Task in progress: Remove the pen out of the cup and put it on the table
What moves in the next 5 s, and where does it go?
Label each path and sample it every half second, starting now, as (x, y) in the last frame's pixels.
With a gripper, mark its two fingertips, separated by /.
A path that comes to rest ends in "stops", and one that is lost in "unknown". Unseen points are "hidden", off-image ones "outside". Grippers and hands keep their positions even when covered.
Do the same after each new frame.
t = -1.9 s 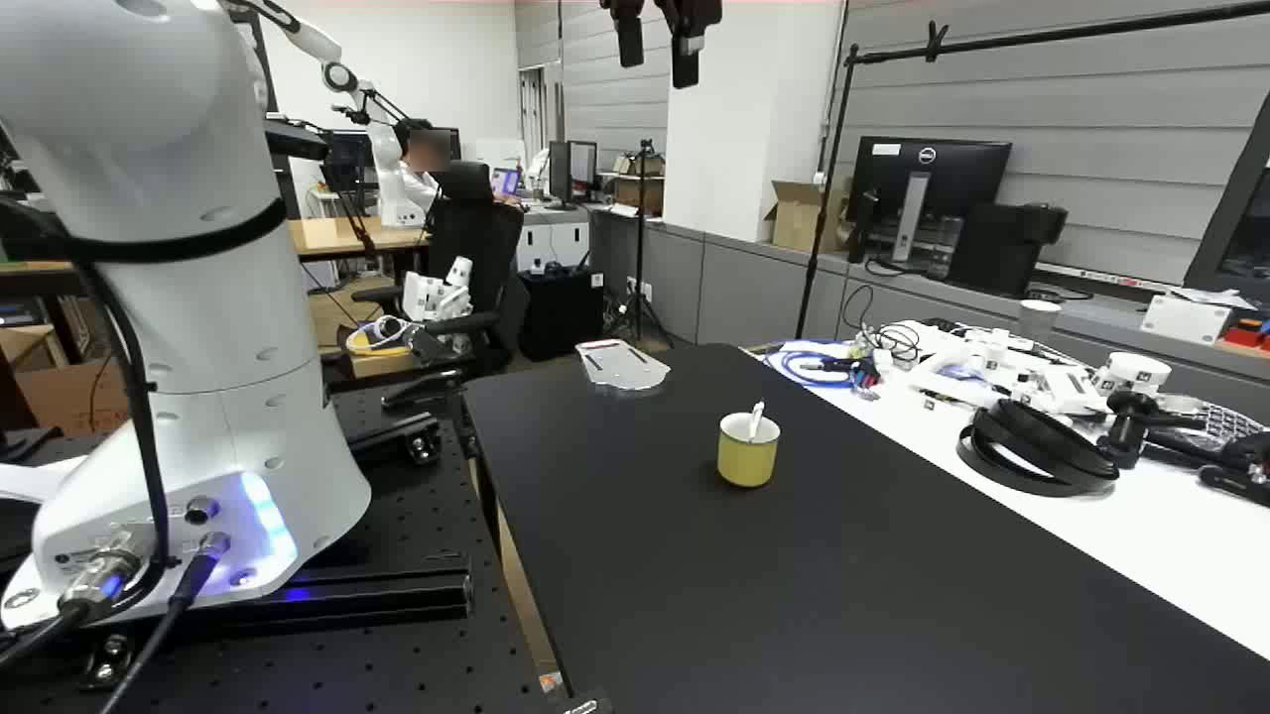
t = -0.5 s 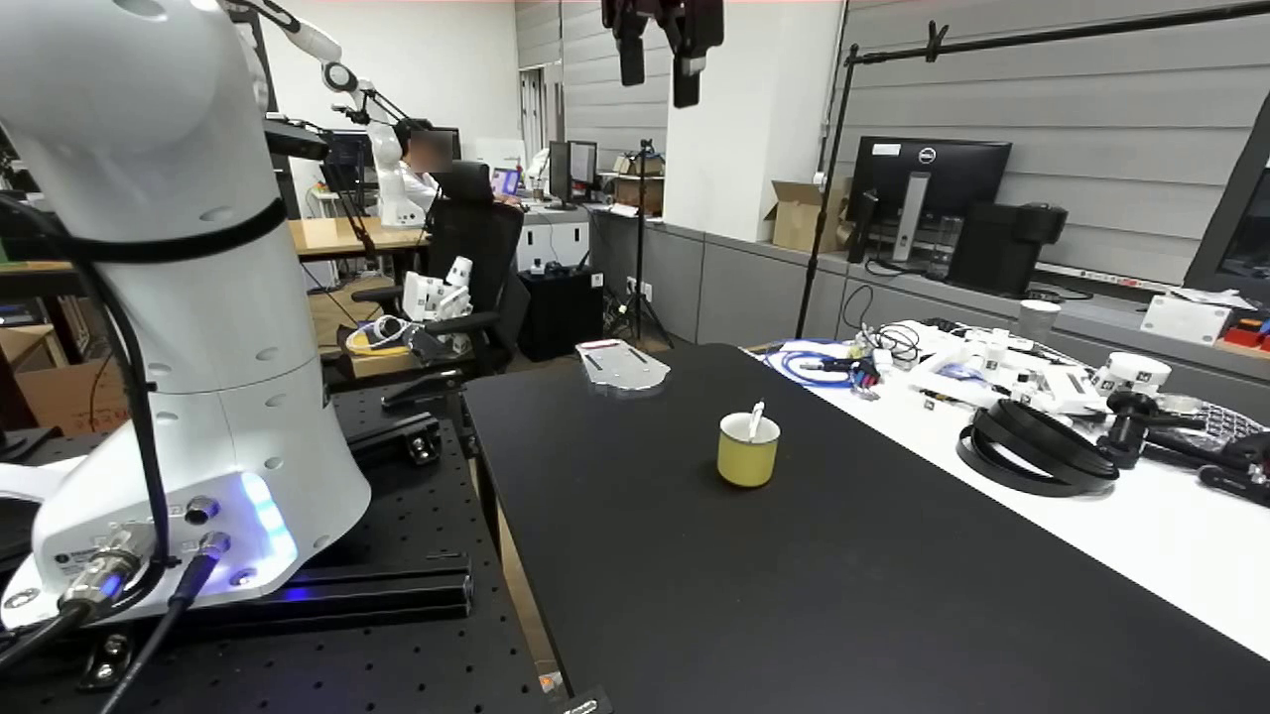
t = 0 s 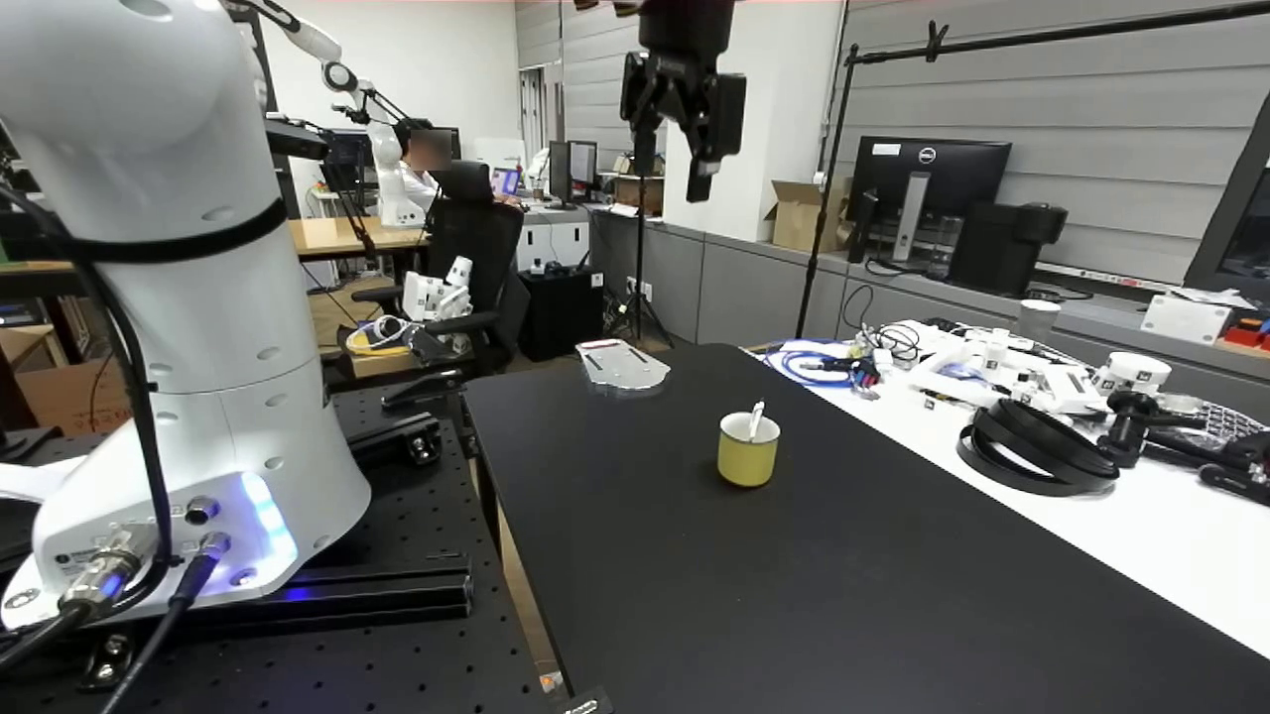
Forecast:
gripper: (699, 197)/(648, 171) (731, 311)/(674, 283) (778, 365)/(721, 344) (816, 378)/(763, 360) (815, 381)/(762, 364) (815, 381)/(762, 363) (816, 382)/(762, 366) (813, 376)/(760, 360) (804, 384)/(754, 368) (800, 395)/(752, 377) (793, 404)/(746, 386)

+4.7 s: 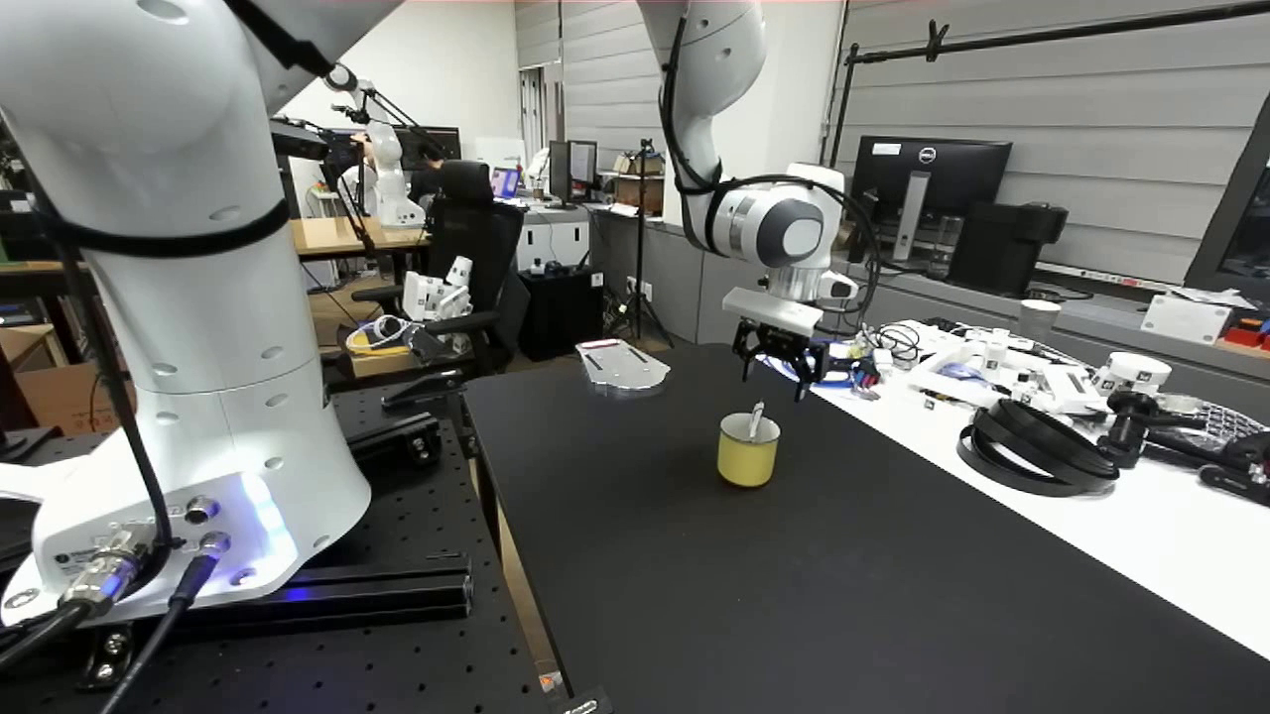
gripper: (798, 398)/(750, 380) (791, 405)/(745, 387) (789, 406)/(743, 388) (789, 410)/(742, 392) (788, 409)/(741, 393) (787, 409)/(741, 393) (787, 410)/(740, 394) (777, 412)/(746, 402) (765, 412)/(758, 409) (766, 413)/(760, 411) (776, 406)/(770, 403)

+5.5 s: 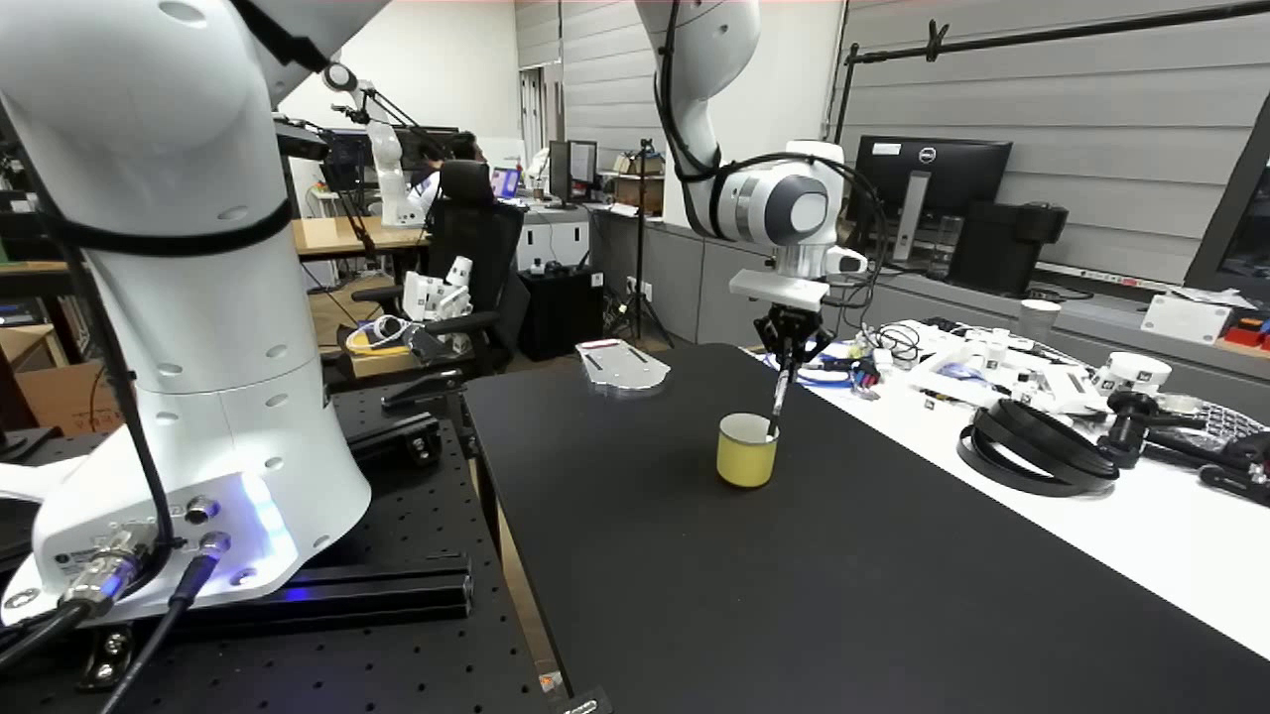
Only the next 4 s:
white and black pen: (778, 399) (785, 373) (798, 349) (802, 340) (810, 381) (818, 403) (820, 416) (824, 422) (828, 428)
gripper: (792, 379)/(786, 377) (799, 346)/(793, 345) (804, 319)/(798, 319) (801, 318)/(795, 319) (800, 350)/(795, 352) (804, 375)/(799, 377) (805, 388)/(799, 390) (811, 389)/(795, 394) (827, 364)/(788, 374)

